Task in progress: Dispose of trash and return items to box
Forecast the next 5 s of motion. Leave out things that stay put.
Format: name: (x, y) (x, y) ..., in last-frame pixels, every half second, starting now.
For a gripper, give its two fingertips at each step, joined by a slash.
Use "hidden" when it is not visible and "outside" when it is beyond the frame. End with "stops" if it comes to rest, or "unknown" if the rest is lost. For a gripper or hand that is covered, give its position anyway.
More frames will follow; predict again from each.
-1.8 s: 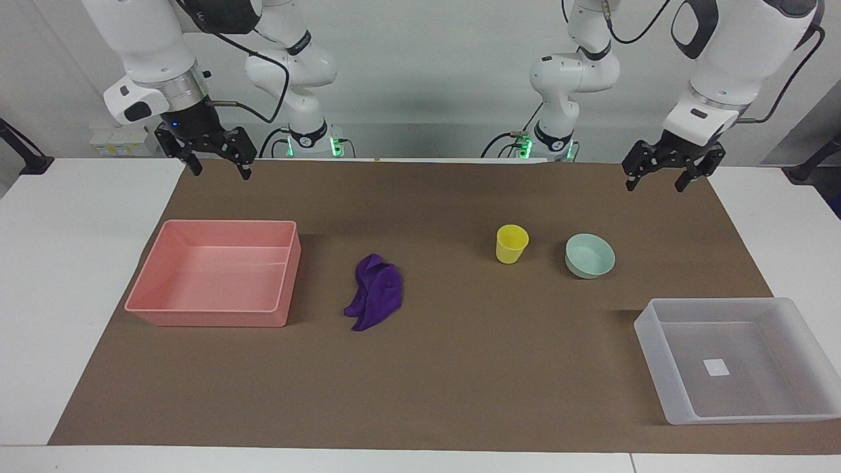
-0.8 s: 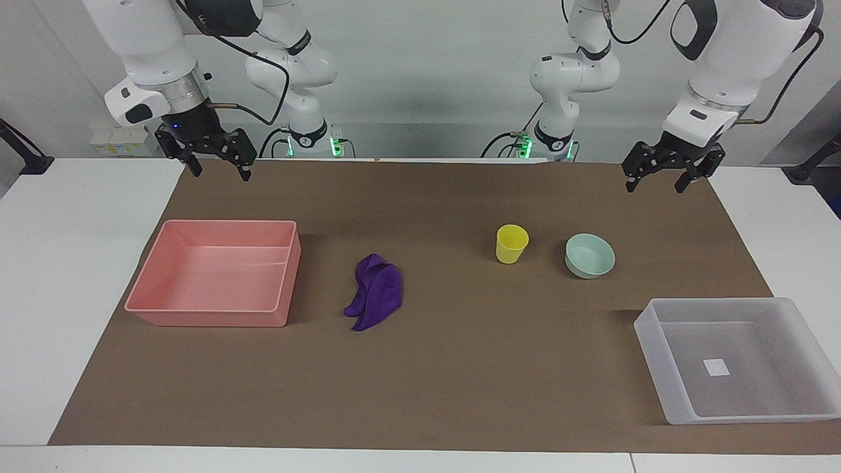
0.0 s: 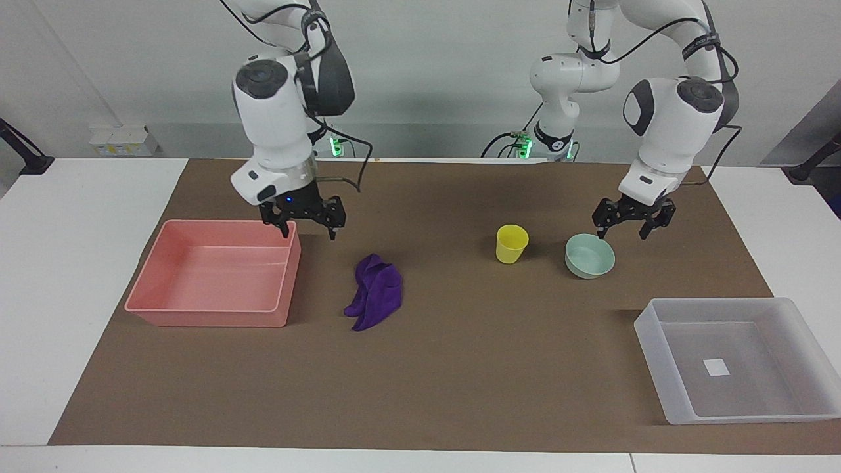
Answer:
purple cloth: (376, 290) (376, 290) (376, 290) (374, 291) (360, 288) (323, 273) (265, 267) (210, 274) (228, 280) (238, 281) (238, 280)
pale green bowl: (590, 256) (590, 256) (589, 256) (602, 256) (658, 264) (697, 300) (717, 337) (709, 360) stops
robot's left gripper: (602, 239)/(640, 239) (589, 261)/(623, 261) (594, 266)/(612, 266) (625, 261)/(626, 261) (686, 264)/(688, 264) (745, 318)/(746, 318) (742, 357)/(744, 357) (731, 360)/(733, 360) (727, 354)/(761, 352) (665, 291)/(711, 292) (571, 252)/(612, 255)
robot's right gripper: (292, 237)/(335, 239) (344, 276)/(381, 275) (358, 285)/(394, 284) (367, 288)/(387, 287) (366, 276)/(370, 276) (315, 251)/(319, 251) (224, 253)/(229, 253) (220, 261)/(225, 261) (231, 270)/(245, 272) (228, 266)/(266, 269) (210, 233)/(252, 236)

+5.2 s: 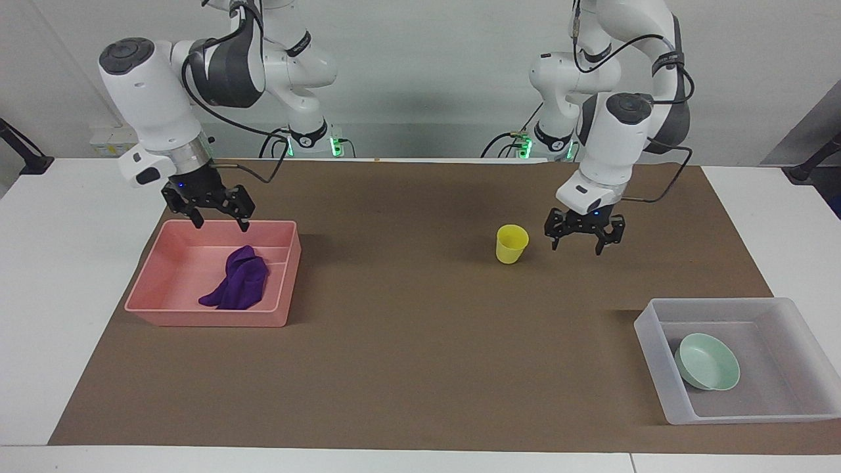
yellow cup: (511, 243) (511, 243) (511, 243) (542, 251) (623, 272) (705, 312) (718, 339) (710, 343) (705, 347) stops
robot's left gripper: (547, 246)/(586, 250) (512, 242)/(548, 247) (516, 246)/(525, 247) (548, 251)/(549, 251) (641, 272)/(642, 272) (721, 308)/(722, 307) (737, 336)/(738, 336) (721, 342)/(722, 342) (710, 340)/(731, 337) (682, 290)/(727, 291) (618, 235)/(663, 239)
robot's right gripper: (196, 218)/(240, 221) (180, 175)/(226, 179) (173, 165)/(220, 169) stops

